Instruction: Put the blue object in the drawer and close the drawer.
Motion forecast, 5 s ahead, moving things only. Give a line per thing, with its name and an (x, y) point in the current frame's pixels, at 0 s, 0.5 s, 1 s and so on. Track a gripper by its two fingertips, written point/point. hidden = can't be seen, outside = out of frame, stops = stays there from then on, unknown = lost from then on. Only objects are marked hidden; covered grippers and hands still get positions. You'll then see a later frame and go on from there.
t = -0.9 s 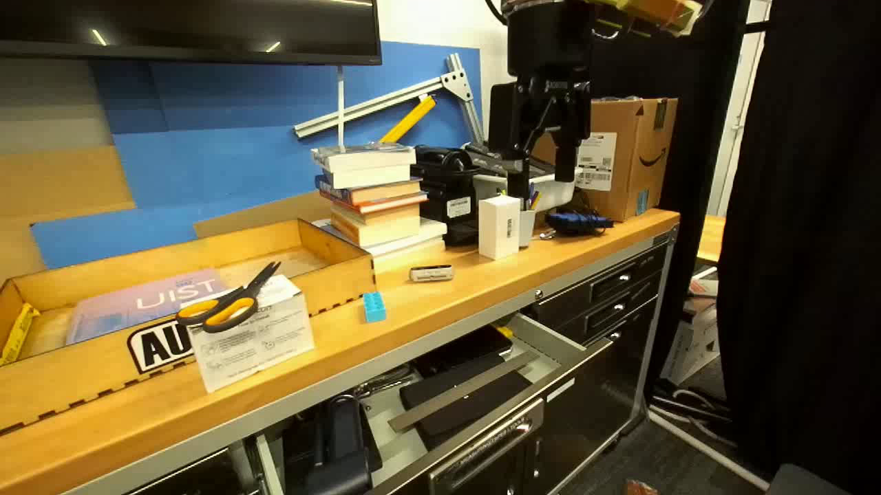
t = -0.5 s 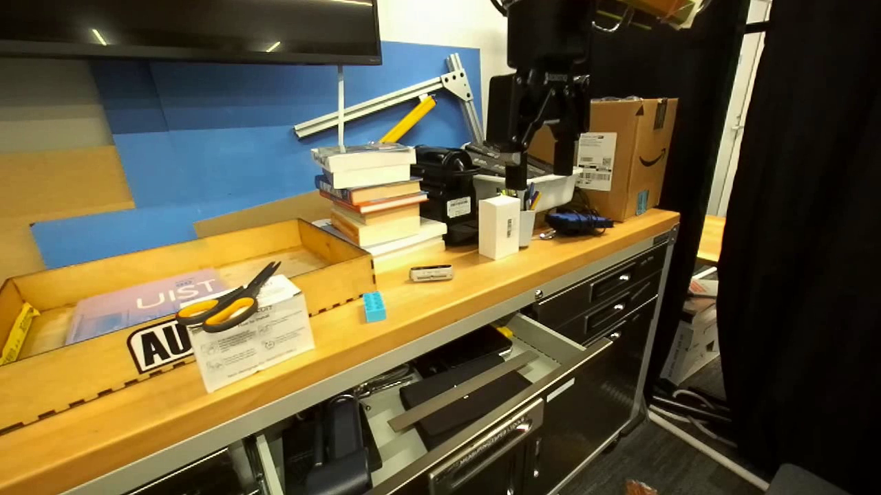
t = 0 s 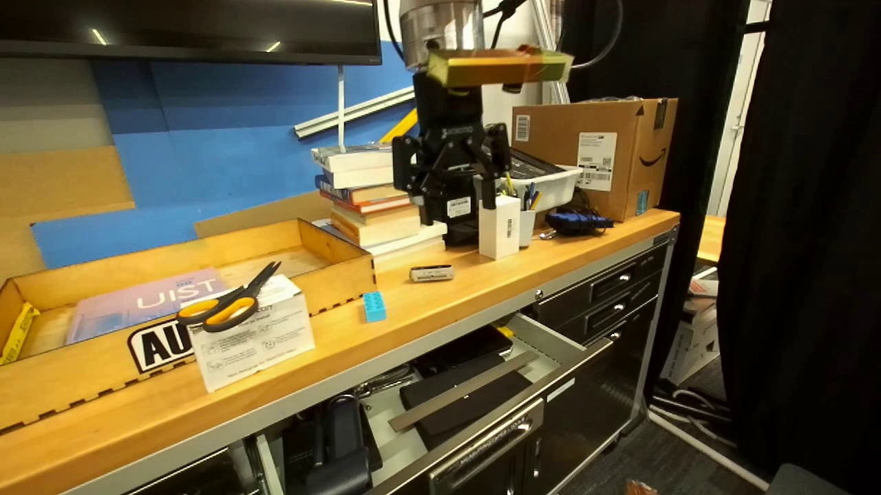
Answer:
blue block: (374, 307) (374, 307) (374, 307) (381, 304) (418, 310) (445, 334) (457, 367) (469, 399) stops
gripper: (487, 209)/(430, 225) (424, 260)/(371, 271) (403, 295)/(353, 307) (394, 305)/(372, 311) (426, 308)/(406, 312) (482, 355)/(460, 360) (498, 370)/(454, 379) (567, 385)/(506, 400) (592, 413)/(528, 430) (594, 422)/(527, 442) (580, 420)/(517, 441)

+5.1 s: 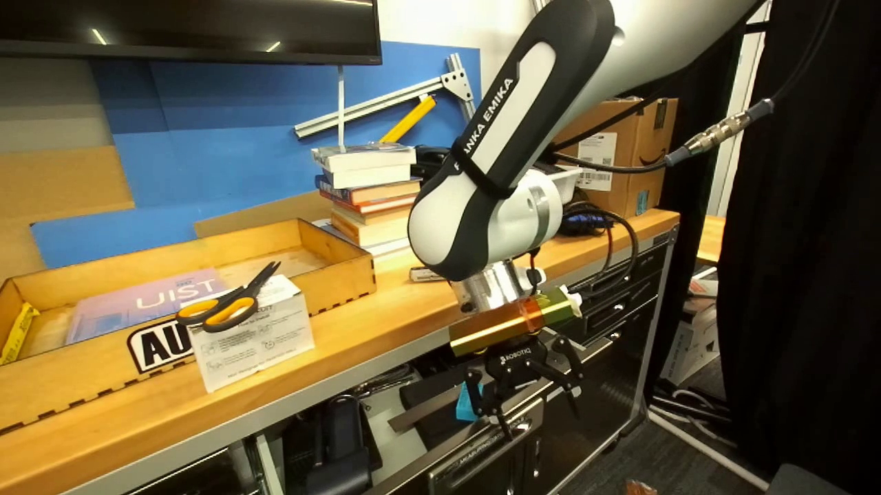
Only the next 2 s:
blue block: (468, 401) (443, 375) hidden hidden hidden
wide black drawer with metal handle: (435, 414) (410, 407) (394, 401) stops
gripper: (575, 416)/(513, 437) (527, 380)/(474, 402) (490, 364)/(441, 383) (487, 327)/(434, 349) (468, 262)/(408, 279)

